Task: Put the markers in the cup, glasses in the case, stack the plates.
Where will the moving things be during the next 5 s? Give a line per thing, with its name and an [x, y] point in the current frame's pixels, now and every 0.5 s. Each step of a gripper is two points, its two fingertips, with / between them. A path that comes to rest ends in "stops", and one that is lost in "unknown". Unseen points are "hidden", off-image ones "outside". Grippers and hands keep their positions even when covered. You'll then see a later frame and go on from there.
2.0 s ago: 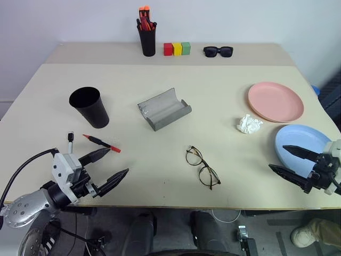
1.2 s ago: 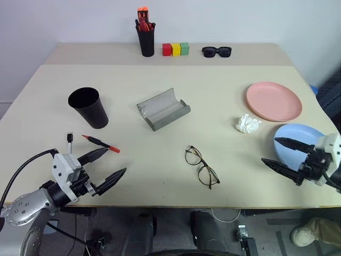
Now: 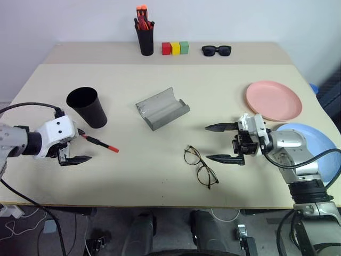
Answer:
red and black marker: [101, 143] [98, 143] [98, 143] [98, 144] [95, 145] [96, 146] [98, 148] [100, 150] [121, 128] [122, 60] [80, 30]
gray glasses case: [163, 109] [160, 109] [160, 109] [160, 109] [158, 109] stops
left gripper: [85, 133]/[92, 157] [75, 127]/[86, 149] [94, 128]/[91, 151] [96, 129]/[90, 152] [96, 134]/[87, 157] [100, 141]/[88, 163] [102, 145]/[94, 159] [105, 149]/[101, 156] [127, 129]/[126, 131] [125, 61]/[125, 65] [80, 28]/[83, 31]
right gripper: [205, 128]/[206, 156] [195, 127]/[196, 156] [198, 129]/[198, 158] [197, 125]/[196, 154] [196, 124]/[195, 153] [195, 124]/[195, 153] [195, 125]/[195, 155] [195, 127]/[195, 158] [196, 124]/[195, 153] [203, 104]/[196, 132] [198, 102]/[192, 130]

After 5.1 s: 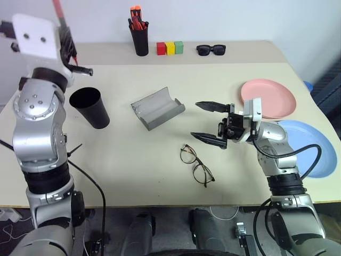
red and black marker: [66, 29] [70, 71] [78, 90] hidden [87, 111] [86, 112] [84, 113] [88, 111] hidden hidden hidden
white marker with black cap: hidden hidden hidden hidden [63, 149] [63, 150] [62, 151] [92, 150] [103, 93] [91, 61] [83, 68]
left gripper: [65, 27]/[69, 28] [68, 63]/[73, 63] [71, 79]/[81, 77] [44, 92]/[75, 88] [10, 138]/[45, 138] [34, 145]/[63, 149] [54, 148]/[67, 148] [92, 147]/[96, 149] [102, 94]/[107, 95] [89, 63]/[95, 63] [80, 67]/[86, 68]
right gripper: [195, 103]/[190, 133] [190, 104]/[186, 134] [187, 104]/[184, 133] [185, 103]/[182, 132] [178, 105]/[177, 133] [180, 108]/[178, 135] [185, 112]/[183, 139] [185, 109]/[182, 136] [187, 105]/[183, 132] [189, 103]/[184, 130] [189, 103]/[185, 130]

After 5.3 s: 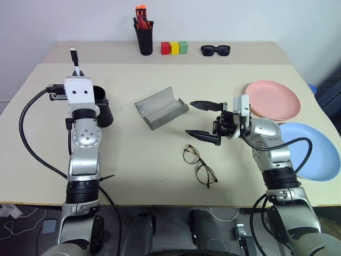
gray glasses case: [161, 108] [161, 108] [161, 108] [158, 109] [159, 109] [163, 114] [177, 119] [182, 124] [183, 127] [183, 126] [182, 124]
left gripper: [75, 70]/[81, 70] [69, 74]/[92, 75] [115, 71]/[144, 81] [146, 101]/[168, 115] [154, 112]/[169, 125] [158, 119]/[169, 135] [163, 123]/[171, 137] [166, 125]/[170, 139] [167, 128]/[170, 142] [166, 126]/[170, 148] [167, 124]/[172, 149]
right gripper: [190, 103]/[185, 130] [191, 101]/[185, 128] [199, 106]/[193, 130] [217, 113]/[208, 137] [226, 115]/[215, 138] [229, 113]/[216, 136] [229, 111]/[216, 135] [231, 111]/[217, 134] [232, 119]/[219, 142] [234, 128]/[221, 150] [228, 138]/[218, 158]

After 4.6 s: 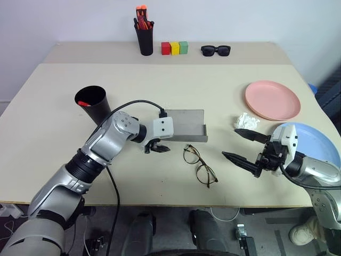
round tortoiseshell eyeglasses: [200, 165] [200, 165] [200, 165] [199, 166] [197, 167] [196, 167] [196, 167] [196, 167] [194, 167] [183, 180] [183, 180]
left gripper: [166, 125]/[170, 150] [167, 125]/[171, 151] [164, 136]/[163, 164] [160, 150]/[154, 181] [157, 154]/[153, 185] [155, 157]/[152, 189] [155, 156]/[151, 187] [155, 156]/[151, 188] [155, 156]/[152, 187] stops
right gripper: [234, 130]/[222, 152] [225, 141]/[216, 162] [212, 152]/[207, 172] [204, 156]/[201, 174] [201, 158]/[200, 177] [198, 160]/[199, 178] [202, 161]/[205, 180] [198, 163]/[201, 183] [191, 166]/[193, 187] [188, 173]/[188, 177] [185, 170]/[185, 176]

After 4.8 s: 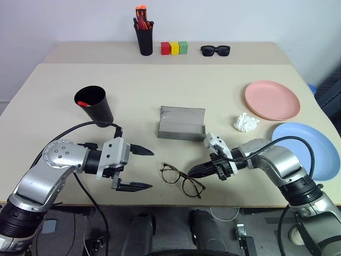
round tortoiseshell eyeglasses: [183, 180] [183, 180] [183, 180] [183, 180] [183, 180] [183, 180] [183, 180] [183, 180] [183, 180] [183, 180] [180, 173]
left gripper: [155, 154]/[153, 186] [155, 153]/[153, 185] [157, 151]/[156, 182] [159, 152]/[156, 183] [160, 152]/[158, 182] [163, 150]/[160, 179] [163, 149]/[160, 177] [161, 148]/[159, 177] [160, 149]/[157, 177] stops
right gripper: [188, 173]/[188, 176] [182, 165]/[181, 177] [184, 162]/[180, 181] [187, 168]/[182, 187] [187, 167]/[182, 187] [188, 157]/[182, 179] [189, 155]/[185, 171] [191, 158]/[190, 162] [187, 176]/[187, 178] [187, 193]/[187, 195] [184, 187]/[184, 189]

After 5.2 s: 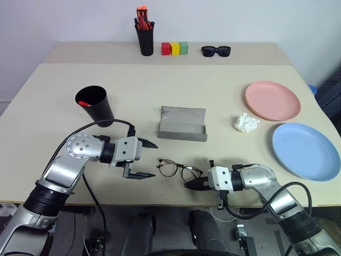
round tortoiseshell eyeglasses: [180, 171] [180, 171] [177, 166] [177, 164] [177, 164] [177, 164] [177, 164] [177, 164] [175, 166] [170, 171] [169, 175]
left gripper: [158, 148]/[156, 175] [158, 147]/[156, 174] [158, 147]/[156, 173] [157, 146]/[155, 173] [153, 148]/[155, 177] [146, 151]/[149, 180] [141, 151]/[145, 181] [140, 149]/[143, 178] [140, 148]/[144, 177] stops
right gripper: [184, 184]/[184, 186] [175, 180]/[175, 183] [172, 174]/[172, 177] [191, 172]/[189, 180] [187, 141]/[186, 167] [182, 149]/[183, 171] [179, 154]/[183, 175] [180, 158]/[185, 180] [176, 161]/[179, 181] [169, 166]/[170, 177] [169, 170]/[170, 173]

